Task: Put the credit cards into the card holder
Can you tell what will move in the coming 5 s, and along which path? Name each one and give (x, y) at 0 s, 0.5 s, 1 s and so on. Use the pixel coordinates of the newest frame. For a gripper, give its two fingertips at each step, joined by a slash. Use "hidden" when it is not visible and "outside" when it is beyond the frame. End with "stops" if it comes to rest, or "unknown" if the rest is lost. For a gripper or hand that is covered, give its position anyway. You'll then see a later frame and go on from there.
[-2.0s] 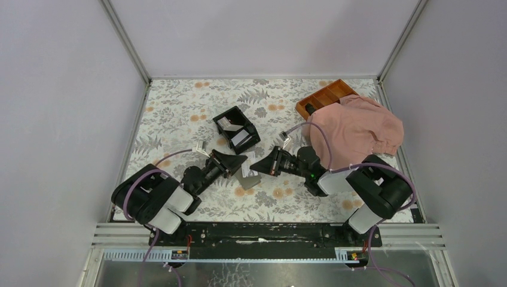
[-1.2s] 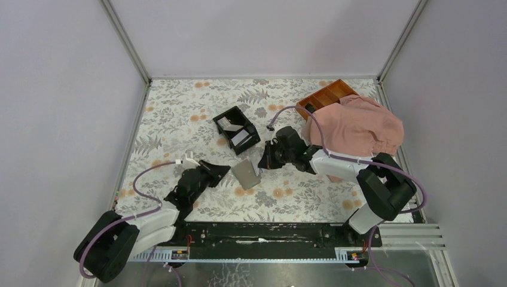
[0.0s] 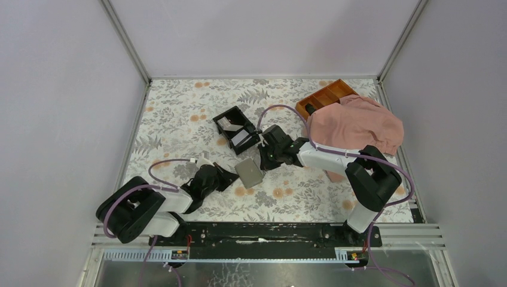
grey card holder with blue sleeves: (250, 173) (250, 172) (251, 172) (251, 172) (251, 172) (252, 172) (253, 171) (254, 171) (259, 170) (263, 170) (264, 169)
robot's left gripper: (238, 175)/(238, 175) (240, 173)/(240, 173) (240, 173)/(240, 173) (240, 173)/(240, 173) (241, 173)/(241, 173) (241, 173)/(241, 173) (243, 173)/(243, 173) (244, 174)/(244, 174) (249, 173)/(249, 173) (255, 173)/(255, 173) (258, 172)/(258, 172)

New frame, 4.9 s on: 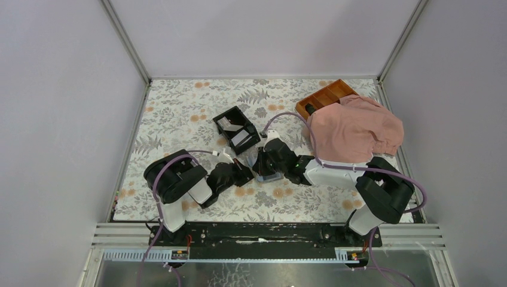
grey card holder with blue sleeves: (265, 169) (259, 170) (253, 173) (251, 174) (249, 178) (248, 181) (247, 183) stops
silver credit card: (256, 167) hidden hidden hidden hidden hidden hidden hidden hidden (249, 178) (247, 177)
robot's left gripper: (258, 172)/(258, 172) (252, 177)/(252, 177) (243, 184)/(245, 183) (231, 190)/(234, 188) (234, 182)/(236, 182) (234, 185)/(235, 185) (235, 184)/(235, 184) (235, 184)/(235, 184) (235, 184)/(235, 184) (235, 185)/(235, 185) (231, 189)/(231, 189)
robot's right gripper: (253, 168)/(253, 168) (253, 168)/(253, 168) (251, 168)/(251, 168) (250, 169)/(250, 169) (245, 175)/(245, 175) (243, 179)/(243, 179) (247, 183)/(247, 183) (249, 182)/(249, 182) (251, 179)/(251, 179) (252, 179)/(252, 179) (247, 181)/(247, 181)

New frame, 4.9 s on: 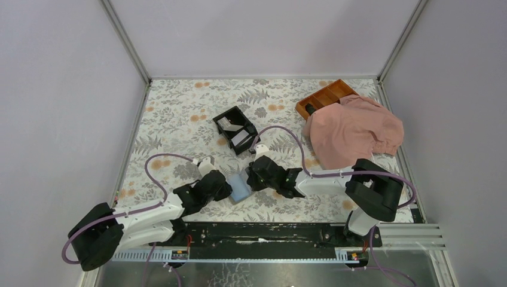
grey card holder with blue sleeves: (244, 185) (242, 184) (240, 184) (239, 184) (240, 182) (247, 177) (255, 172) (258, 171) stops
silver credit card: (247, 178) (245, 176) (244, 175) (244, 175) (245, 173) (253, 170) (261, 167) (265, 167) (267, 165) stops
robot's left gripper: (232, 188)/(232, 188) (228, 190)/(230, 189) (227, 192)/(228, 191) (227, 195)/(228, 195) (228, 196)/(228, 196) (236, 188)/(236, 188) (240, 183)/(240, 183) (242, 180)/(242, 180) stops
robot's right gripper: (248, 181)/(248, 181) (247, 180)/(247, 180) (246, 179)/(246, 179) (247, 179)/(247, 179) (247, 178)/(247, 178) (255, 171)/(255, 171) (262, 171)/(262, 171) (265, 171)/(265, 171) (268, 169)/(268, 169) stops

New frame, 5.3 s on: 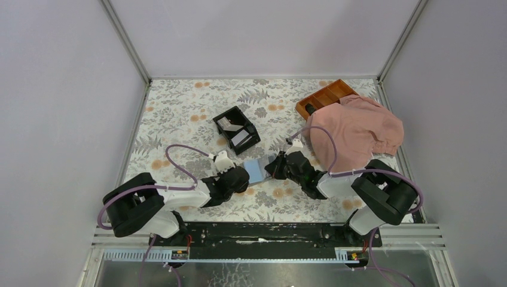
silver credit card: (269, 165) (268, 165) (267, 166) (267, 166) (266, 166) (265, 167) (264, 167) (262, 167) (260, 168) stops
robot's right gripper: (266, 166)/(266, 166) (266, 167)/(266, 167) (266, 168)/(266, 168) (265, 167)/(265, 167) (265, 168)/(265, 168) (266, 170)/(266, 170) (265, 170)/(265, 170) (263, 171)/(263, 171) (255, 170)/(262, 171) (254, 170)/(264, 170) (258, 171)/(269, 170)

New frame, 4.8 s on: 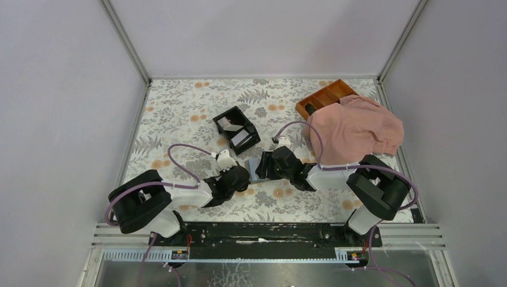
silver credit card: (258, 169) (259, 169) (259, 169) (260, 168) (260, 168) (257, 170) (253, 174) stops
robot's left gripper: (247, 177)/(247, 177) (248, 177)/(248, 177) (248, 177)/(248, 177) (249, 177)/(249, 177) (249, 176)/(249, 176) (249, 176)/(249, 176) (242, 181)/(242, 181) (227, 185)/(232, 183) (215, 173)/(226, 167) (209, 162)/(220, 155) (211, 158)/(220, 151)
robot's right gripper: (257, 171)/(268, 170) (264, 169)/(271, 169) (270, 168)/(271, 168) (268, 167)/(268, 167) (267, 167)/(267, 167) (266, 168)/(266, 168) (260, 168)/(264, 168) (244, 152)/(251, 150) (231, 130)/(243, 125) (226, 118)/(237, 114) (225, 121)/(235, 116)

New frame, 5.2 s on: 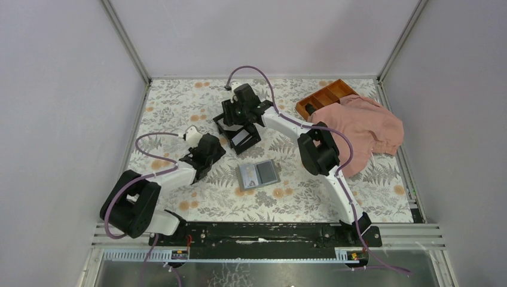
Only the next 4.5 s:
grey credit card: (229, 125) (229, 125) (229, 125) (229, 125) (229, 125) (229, 125) (229, 125) (252, 147) (239, 157) (232, 178)
robot's left gripper: (211, 153)/(220, 146) (215, 146)/(223, 139) (214, 145)/(221, 138) (213, 144)/(221, 137) (213, 143)/(221, 137) (212, 140)/(220, 132) (209, 135)/(218, 127) (220, 143)/(228, 136) (230, 151)/(236, 142) (235, 163)/(240, 153)
robot's right gripper: (224, 122)/(234, 118) (224, 123)/(231, 121) (225, 124)/(230, 122) (222, 124)/(227, 122) (225, 124)/(226, 123) (235, 123)/(235, 123) (242, 117)/(242, 117) (255, 142)/(255, 142) (250, 164)/(250, 164) (245, 167)/(245, 167)

